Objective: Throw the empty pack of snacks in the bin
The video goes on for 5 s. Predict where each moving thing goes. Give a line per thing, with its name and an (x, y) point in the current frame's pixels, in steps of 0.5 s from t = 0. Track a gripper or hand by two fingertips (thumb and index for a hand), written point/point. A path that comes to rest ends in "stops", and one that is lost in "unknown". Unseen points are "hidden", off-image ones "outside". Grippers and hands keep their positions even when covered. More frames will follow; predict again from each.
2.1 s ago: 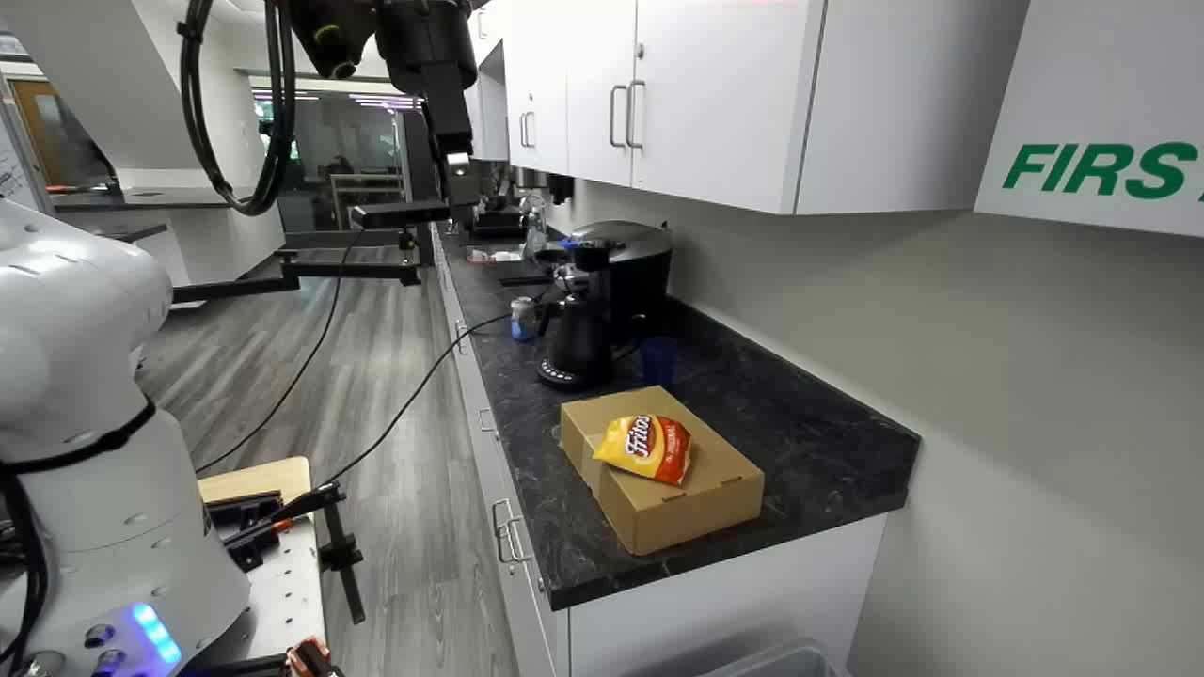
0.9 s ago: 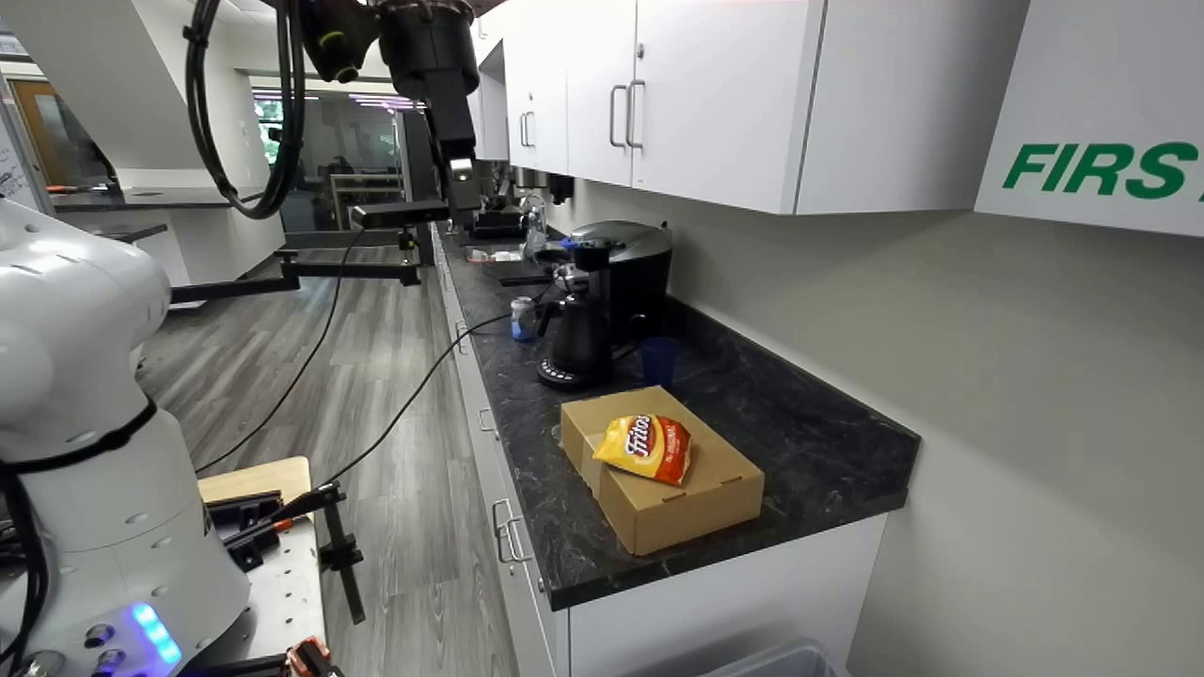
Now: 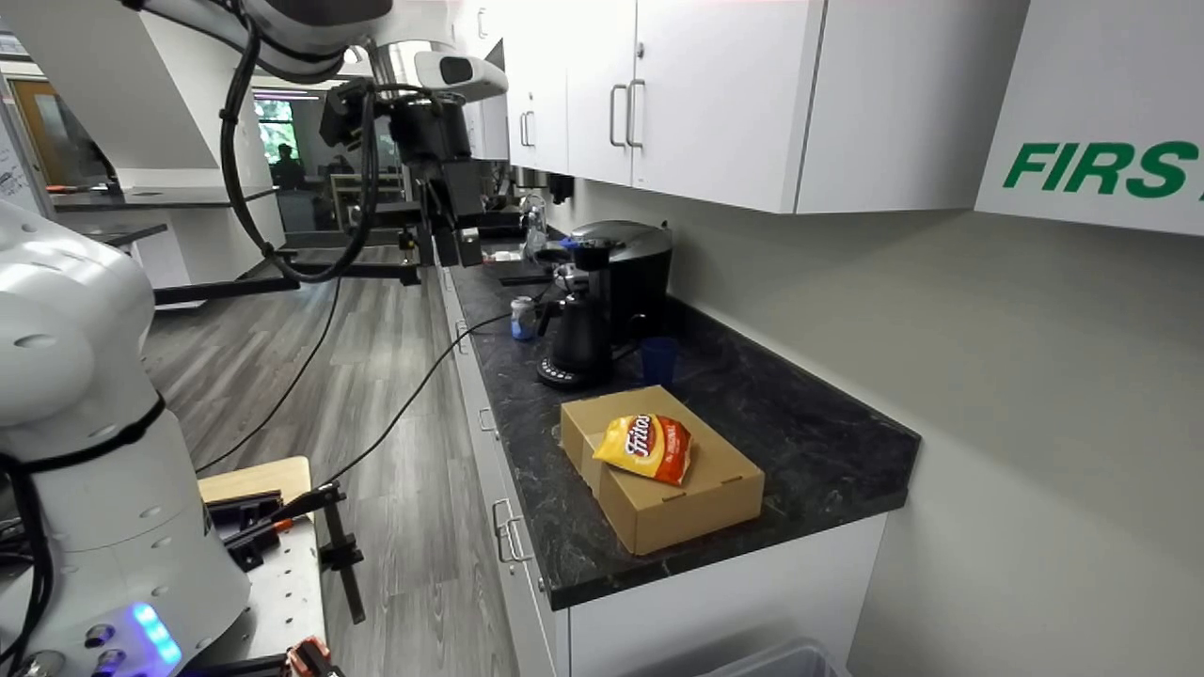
gripper: (476, 264)/(454, 265) (473, 292)/(453, 288) (501, 314)/(486, 309) (542, 318)/(528, 312) (577, 350)/(561, 342) (600, 378)/(583, 367) (619, 408)/(597, 392) (632, 429)/(608, 411) (636, 447)/(614, 431) (632, 446)/(623, 440) (613, 393)/(612, 393)

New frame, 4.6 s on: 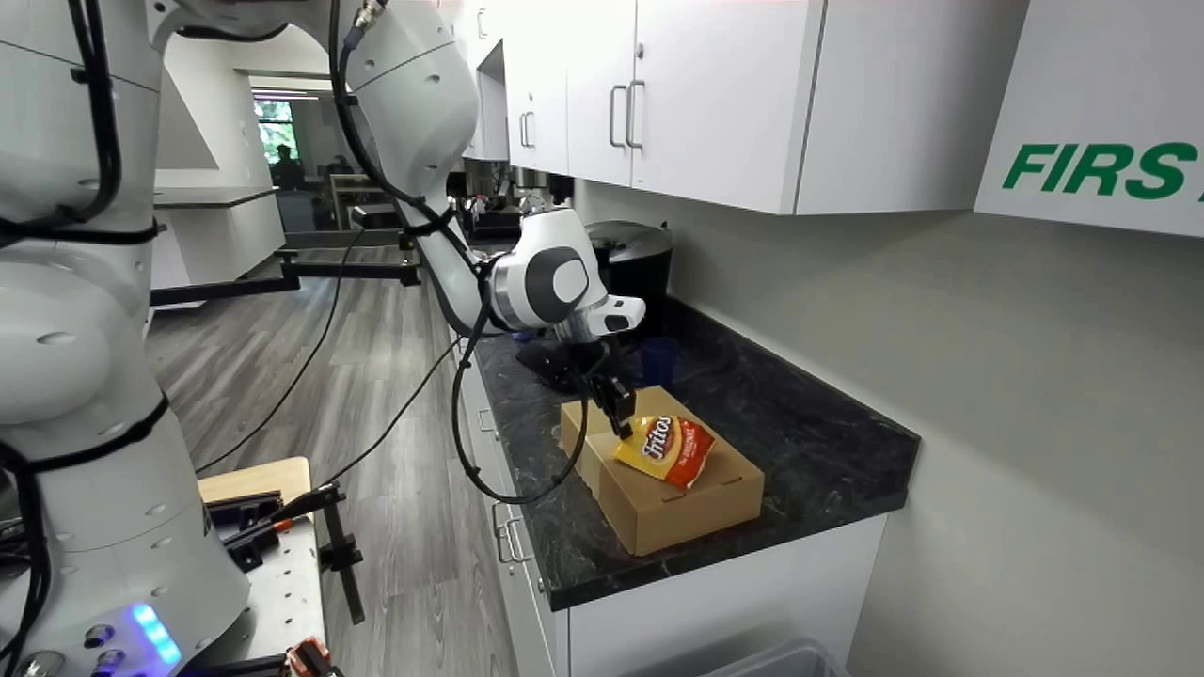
gripper: (627, 435)/(621, 431) (612, 390)/(610, 390) (613, 395)/(607, 392) (627, 405)/(610, 399) (635, 427)/(611, 421) (638, 436)/(615, 430) (636, 436)/(626, 434) (634, 432)/(633, 432) (629, 410)/(628, 410) (607, 355)/(604, 356) (600, 343)/(588, 348)

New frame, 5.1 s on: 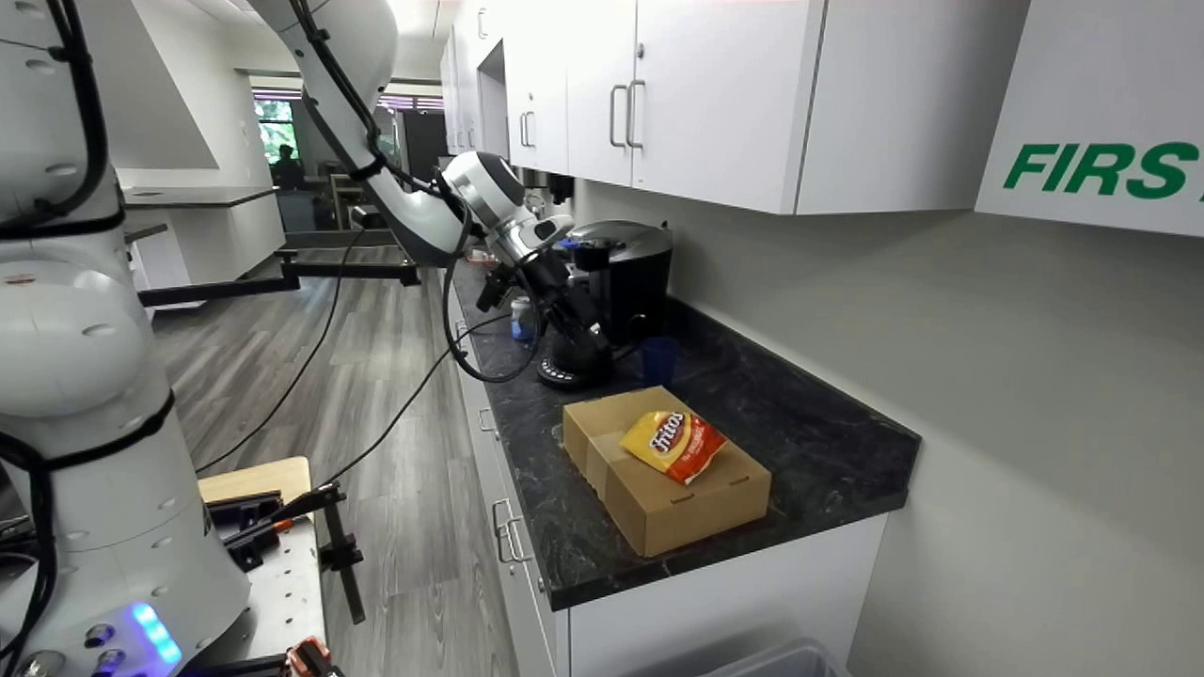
yellow and red Fritos bag: (675, 444) (675, 444) (675, 444) (675, 444) (675, 442) (677, 440) (683, 439) (676, 432) (650, 408) (622, 374) (611, 355)
gripper: (604, 347)/(591, 353) (630, 400)/(609, 407) (629, 422)/(606, 425) (654, 399)/(626, 409) (666, 416)/(639, 428) (676, 414)/(656, 425) (672, 417)/(666, 421) (666, 415)/(666, 415) (641, 379)/(641, 379) (621, 344)/(621, 344) (608, 322)/(608, 323)

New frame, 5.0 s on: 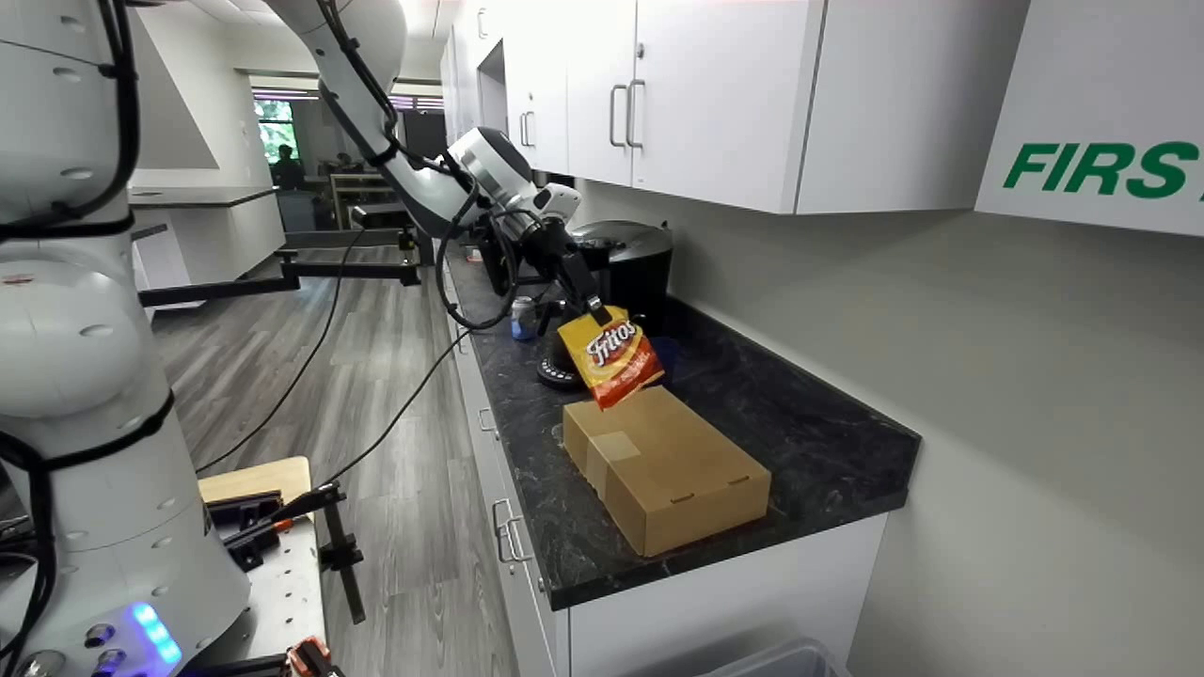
yellow and red Fritos bag: (611, 355) (597, 357) (602, 354) (607, 350) (634, 363) (675, 395) (698, 457) (700, 503) (705, 510) stops
gripper: (608, 322)/(608, 323) (597, 327)/(597, 327) (600, 315)/(600, 315) (608, 316)/(608, 316) (627, 323)/(627, 323) (679, 354)/(679, 354) (711, 413)/(711, 413) (708, 470)/(708, 470) (718, 477)/(718, 476) stops

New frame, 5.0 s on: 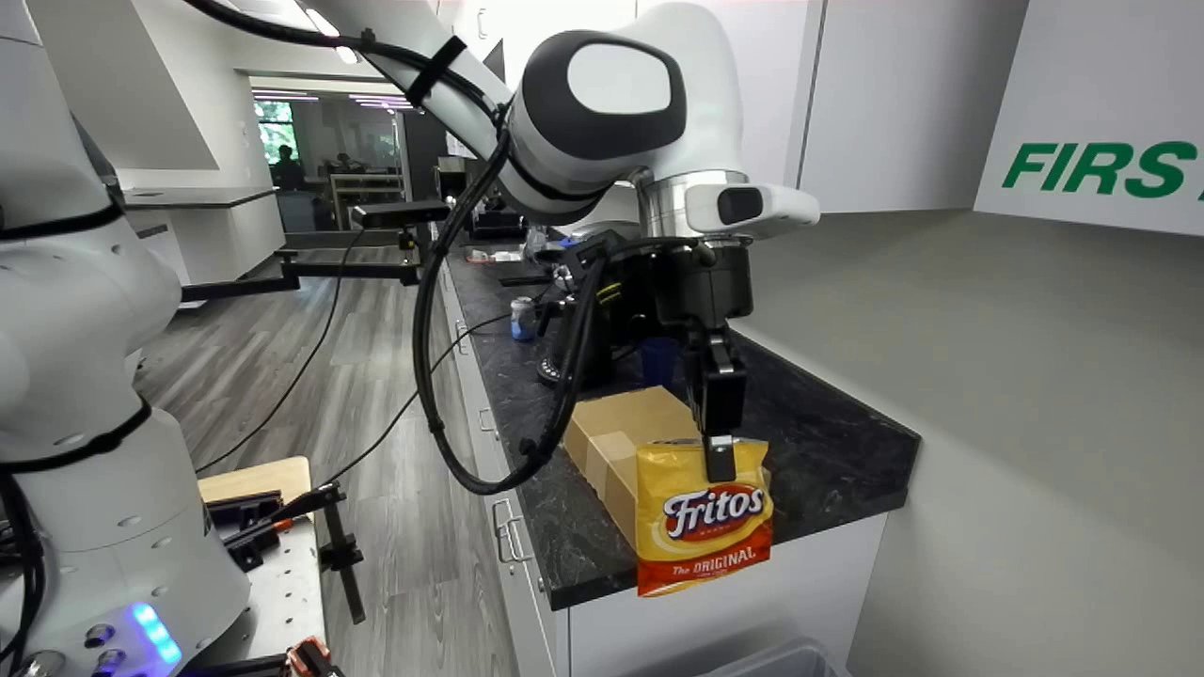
human hand: outside outside outside outside outside outside outside outside (169, 391)/(199, 384) (172, 407)/(191, 414) (180, 420)/(202, 422)
gripper: (724, 479)/(724, 479) (812, 391)/(801, 387) (806, 339)/(767, 337) (803, 328)/(756, 335) (829, 329)/(787, 348) (828, 332)/(786, 350) (828, 332)/(786, 350) (828, 332)/(786, 350) (828, 332)/(786, 350) (806, 318)/(781, 338) (711, 282)/(728, 335)

